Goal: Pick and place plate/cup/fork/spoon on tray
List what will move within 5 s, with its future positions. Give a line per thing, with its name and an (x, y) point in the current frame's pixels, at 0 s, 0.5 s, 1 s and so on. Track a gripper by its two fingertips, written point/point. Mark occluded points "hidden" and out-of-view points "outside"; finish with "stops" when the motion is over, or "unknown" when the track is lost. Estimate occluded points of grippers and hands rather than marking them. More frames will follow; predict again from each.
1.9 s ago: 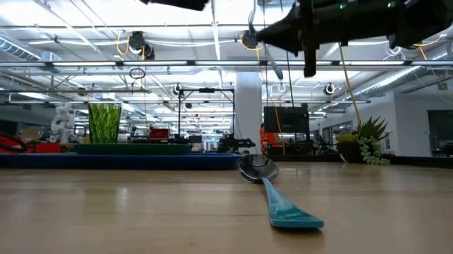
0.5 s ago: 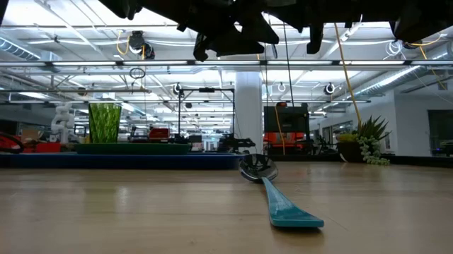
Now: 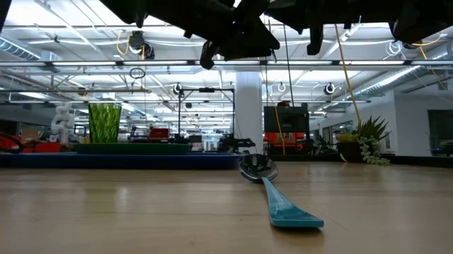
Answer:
fork with teal handle: (270, 32) (270, 34) (263, 28) (257, 21) (253, 17) (253, 16) (253, 20) (251, 30) (249, 40) (245, 45) (240, 48)
robot's left gripper: (270, 51)/(277, 46) (272, 50)/(273, 50) (250, 36)/(250, 36) (245, 36)/(245, 36) (249, 29)/(249, 29) (250, 28)/(250, 27) (249, 31)/(249, 29) (232, 47)/(238, 36) (224, 38)/(231, 27) (216, 51)/(223, 43) (215, 70)/(223, 64)
robot's right gripper: (264, 4)/(264, 4) (265, 5)/(265, 5) outside/(263, 2) (254, 6)/(254, 17) (255, 2)/(254, 6) (255, 3)/(255, 3) (254, 6)/(254, 6) (253, 8)/(253, 8) (249, 39)/(249, 39) (236, 58)/(236, 58) (234, 56)/(234, 56)

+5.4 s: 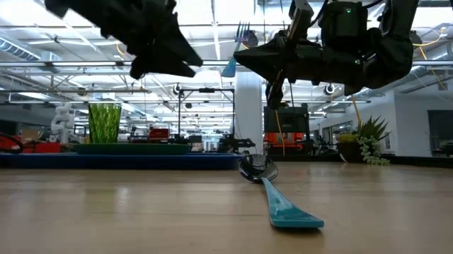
fork with teal handle: (236, 51) (233, 51) (226, 38) (224, 33) (223, 35) (224, 34) (225, 31) (222, 50) (212, 81) (202, 112) (204, 133)
robot's left gripper: (195, 73)/(201, 63) (184, 75)/(187, 60) (198, 68)/(199, 51) (203, 60)/(203, 42) (210, 64)/(211, 47) (210, 60)/(210, 53) (210, 58)/(210, 57) (210, 71)/(210, 70) (199, 102)/(199, 101) (199, 111)/(199, 110) (197, 135)/(197, 134)
robot's right gripper: (234, 55)/(234, 55) (231, 55)/(231, 55) (223, 43)/(223, 43) (220, 38)/(220, 38) (220, 38)/(220, 38) (220, 41)/(220, 41) (220, 40)/(220, 43) (236, 66)/(237, 73) (280, 42)/(278, 46) (300, 30)/(297, 34) (313, 30)/(308, 36)

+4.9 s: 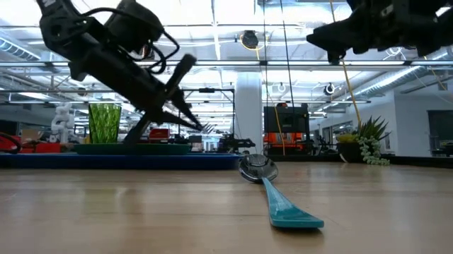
fork with teal handle: (205, 130) (200, 146) (200, 149) (200, 152) stops
robot's left gripper: (202, 127)/(202, 127) (197, 138)/(198, 138) (197, 149)/(198, 147) (193, 154)/(199, 147) (182, 153)/(189, 147) (203, 118)/(208, 110) (219, 46)/(221, 36) outside (181, 31)/(183, 26) (176, 41)/(178, 36) (176, 39)/(179, 34)
robot's right gripper: (311, 27)/(305, 33) (316, 17)/(310, 21) (316, 2)/(311, 5) (316, 2)/(310, 5) outside/(311, 3) (316, 0)/(310, 4) (290, 2)/(287, 7) (213, 53)/(214, 54) (196, 118)/(196, 118) (194, 148)/(195, 148) (194, 158)/(194, 158)

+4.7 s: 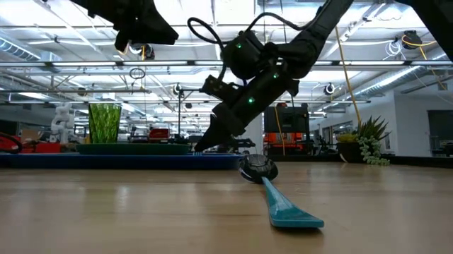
robot's left gripper: (175, 41)/(178, 37) (176, 39)/(179, 34) (177, 38)/(179, 33) (177, 36)/(180, 31) (178, 35)/(181, 30) (178, 35)/(180, 30) (178, 35)/(180, 30) (177, 36)/(180, 31) (177, 34)/(180, 30) (178, 32)/(180, 27) (178, 24)/(179, 18)
robot's right gripper: (196, 148)/(197, 148) (192, 157)/(193, 157) (192, 133)/(192, 132) (195, 156)/(196, 155) (187, 169)/(188, 168) (188, 170)/(189, 170) (190, 170)/(191, 170) (191, 166)/(191, 166) (186, 148)/(187, 148) (203, 128)/(204, 128) (233, 105)/(235, 106)

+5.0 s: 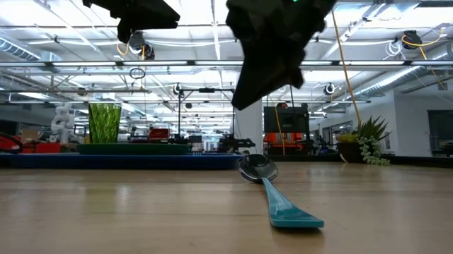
spoon with teal handle: (273, 192) (273, 192) (273, 192) (273, 192) (274, 191) (275, 189) (286, 186) (302, 182) (306, 181) (302, 179) (285, 159)
robot's left gripper: (178, 24)/(179, 18) (180, 13)/(181, 4) outside outside outside outside outside outside outside outside outside
robot's right gripper: (233, 105)/(235, 106) (253, 47)/(268, 73) (226, 42)/(252, 87) (231, 79)/(259, 111) (245, 153)/(273, 168) (262, 168)/(287, 173) (256, 176)/(277, 173) (262, 152)/(279, 152) (265, 152)/(282, 153) (271, 175)/(278, 175) (271, 179)/(272, 179)

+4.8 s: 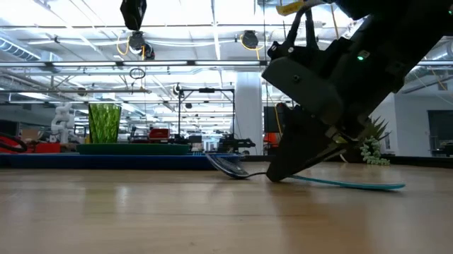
spoon with teal handle: (297, 176) (266, 133) (234, 99) (210, 87) (205, 93) (217, 115) (222, 132) (222, 141) (221, 144) (222, 148) (222, 150)
robot's left gripper: outside outside outside (156, 11)/(158, 5) (154, 8)/(156, 2) (155, 5)/outside stops
robot's right gripper: (275, 179)/(276, 179) (258, 136)/(258, 136) (226, 103)/(226, 103) (202, 78)/(202, 78) (204, 89)/(204, 89) (219, 104)/(219, 104) (221, 125)/(221, 125) (220, 133)/(220, 133) (222, 137)/(222, 137) (221, 142)/(222, 142) (222, 144)/(223, 145)

